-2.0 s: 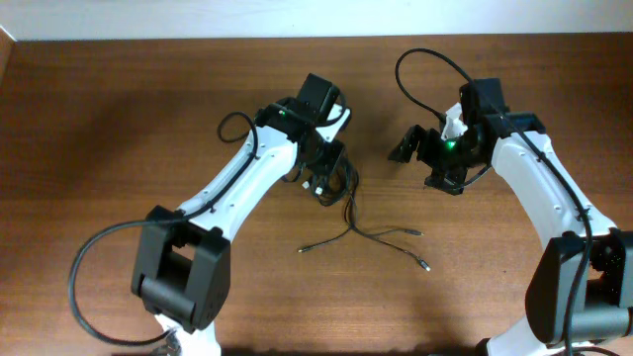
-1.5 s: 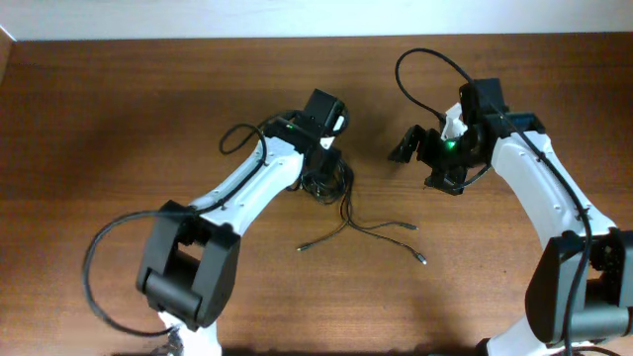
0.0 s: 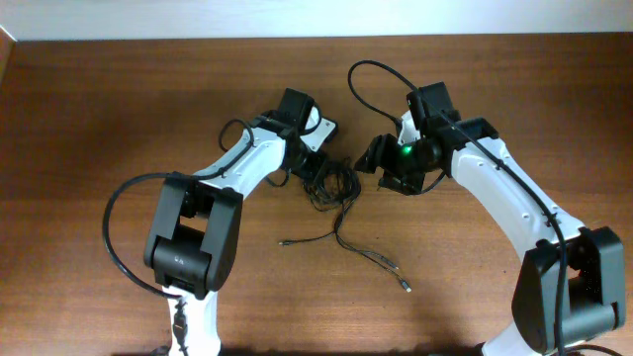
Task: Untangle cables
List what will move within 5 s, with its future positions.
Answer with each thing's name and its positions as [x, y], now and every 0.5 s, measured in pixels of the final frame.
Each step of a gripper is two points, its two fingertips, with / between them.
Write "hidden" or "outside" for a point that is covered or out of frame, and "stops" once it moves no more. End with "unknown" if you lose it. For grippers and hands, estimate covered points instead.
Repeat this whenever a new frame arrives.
tangled black cable bundle: [337, 197] [343, 205] [341, 206] [337, 204] [335, 205] [334, 205] [334, 203] [329, 207] [322, 213] [315, 218] [318, 218]
robot's left gripper: [315, 168]/[322, 171] [328, 173]/[336, 178] [333, 183]/[333, 183] [330, 172]/[330, 172] [323, 173]/[325, 173] [316, 172]/[319, 173] [317, 167]/[326, 170] [312, 170]/[326, 173] [298, 181]/[305, 182] [252, 173]/[270, 170] [244, 173]/[264, 167]
robot's right gripper: [356, 168]/[378, 182] [357, 172]/[374, 183] [355, 173]/[370, 185] [327, 182]/[339, 193] [330, 177]/[332, 179] [332, 179]/[336, 182] [332, 184]/[337, 186] [335, 175]/[336, 176] [337, 201]/[337, 201] [307, 192]/[323, 189] [313, 185]/[320, 180]

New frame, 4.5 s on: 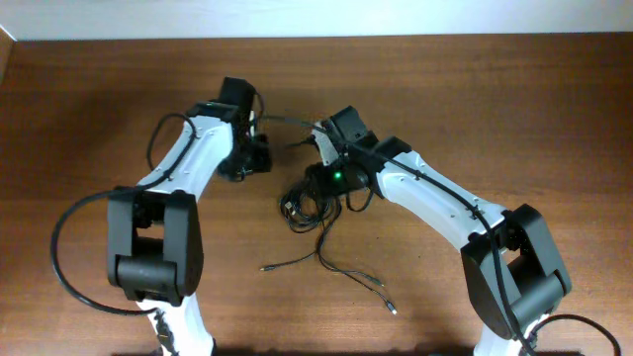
tangled black cable bundle: [315, 219] [319, 218] [323, 217] [320, 209] [315, 200] stops
robot's left gripper: [250, 173]/[267, 169] [244, 173]/[264, 167] [249, 172]/[262, 168] [275, 173]/[288, 173] [272, 173]/[290, 173] [277, 166]/[293, 166] [310, 182]/[313, 182] [314, 184]/[317, 184] stops
robot's right gripper: [305, 190]/[322, 186] [317, 183]/[323, 179] [346, 198]/[355, 199] [339, 192]/[352, 185] [345, 181]/[348, 181] [339, 185]/[351, 182] [347, 191]/[362, 189] [332, 200]/[343, 197] [331, 200]/[339, 199] [330, 199]/[330, 199] [321, 209]/[321, 210]

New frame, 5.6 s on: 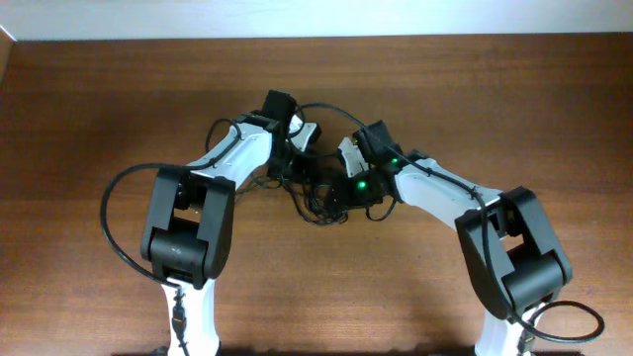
tangled black cable bundle: [311, 197] [310, 196] [309, 195] [308, 198] [313, 196] [313, 186] [313, 181] [311, 181] [307, 177] stops
robot's left gripper: [313, 179]/[319, 179] [313, 179]/[318, 179] [313, 178]/[318, 179] [313, 178]/[318, 179] [311, 178]/[321, 179] [293, 176]/[316, 176] [299, 173]/[322, 175] [305, 174]/[306, 174] stops
robot's right gripper: [326, 202]/[337, 201] [326, 198]/[334, 197] [329, 195]/[329, 195] [322, 207]/[322, 207] [346, 206]/[353, 209] [336, 189]/[336, 189] [349, 191]/[362, 194] [334, 202]/[337, 204] [332, 168]/[340, 172] [312, 151]/[323, 155] [311, 164]/[326, 169]

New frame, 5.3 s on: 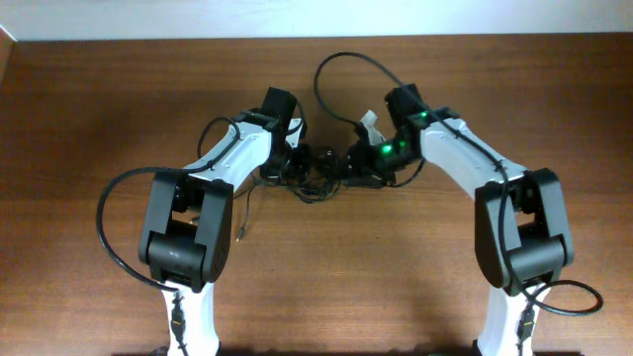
tangled black cable bundle: [308, 178] [308, 179] [310, 181] [313, 186] [324, 212] [331, 227] [331, 228] [332, 228] [330, 227] [318, 229] [311, 246]
robot's left gripper: [302, 175]/[302, 175] [303, 175]/[303, 175] [303, 175]/[303, 175] [305, 170]/[305, 170] [290, 165]/[294, 165] stops
robot's right gripper: [333, 178]/[344, 183] [321, 202]/[327, 205] [324, 188]/[324, 188] [352, 205]/[352, 205] [348, 227]/[348, 227] [322, 226]/[323, 225] [357, 215]/[388, 213] [295, 292]/[323, 284] [350, 204]/[376, 212] [320, 232]/[320, 232] [290, 268]/[290, 268]

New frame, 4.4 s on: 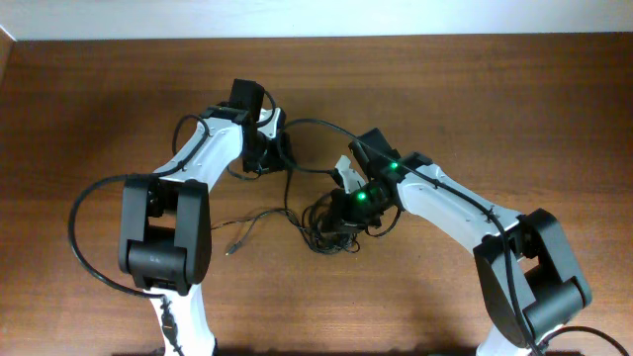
tangled black cable bundle: [319, 225] [312, 243] [305, 260] [301, 271] [308, 253] [320, 215] [325, 196] [333, 190] [329, 188] [326, 182] [326, 183]
robot's left gripper: [286, 166]/[295, 164] [286, 166]/[295, 164] [286, 166]/[295, 164] [286, 166]/[295, 164] [285, 166]/[295, 164] [296, 164]/[310, 163] [325, 165]/[333, 167] [330, 168]/[341, 174] [332, 173]/[332, 173] [317, 164]/[317, 164] [317, 163]/[317, 163]
robot's right gripper: [323, 230]/[323, 230] [290, 265]/[290, 265] [280, 299]/[292, 289] [316, 262]/[351, 259] [329, 270]/[350, 266] [355, 193]/[355, 193] [350, 172]/[350, 172] [353, 166]/[353, 166] [347, 163]/[357, 167] [346, 192]/[351, 193] [360, 176]/[366, 176]

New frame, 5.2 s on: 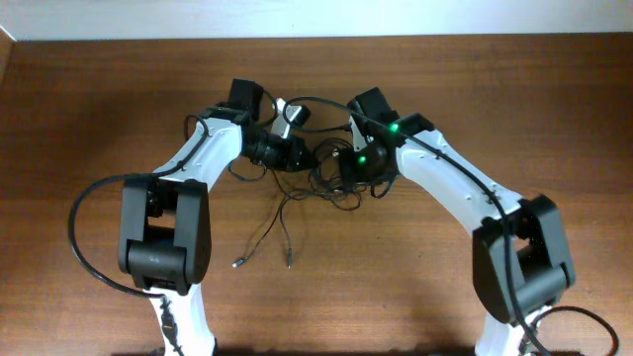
tangled black cable bundle: [325, 183] [326, 182] [316, 202] [318, 211] [319, 219] [319, 218] [315, 215] [310, 208] [336, 209] [341, 212] [336, 210]
robot's left gripper: [317, 163]/[317, 163] [318, 163]/[318, 163] [311, 163]/[324, 164] [319, 181]/[327, 184] [310, 176]/[311, 177] [310, 205]/[322, 212] [303, 194]/[308, 195] [288, 175]/[295, 176] [267, 174]/[273, 174] [271, 175]/[279, 174] [272, 175]/[280, 174]
robot's right gripper: [345, 178]/[352, 178] [344, 170]/[353, 170] [336, 188]/[337, 188] [344, 202]/[344, 202] [339, 209]/[339, 209] [339, 208]/[339, 208] [338, 207]/[338, 207] [330, 204]/[330, 204] [367, 200]/[367, 200] [365, 200]/[384, 201] [340, 178]/[358, 180]

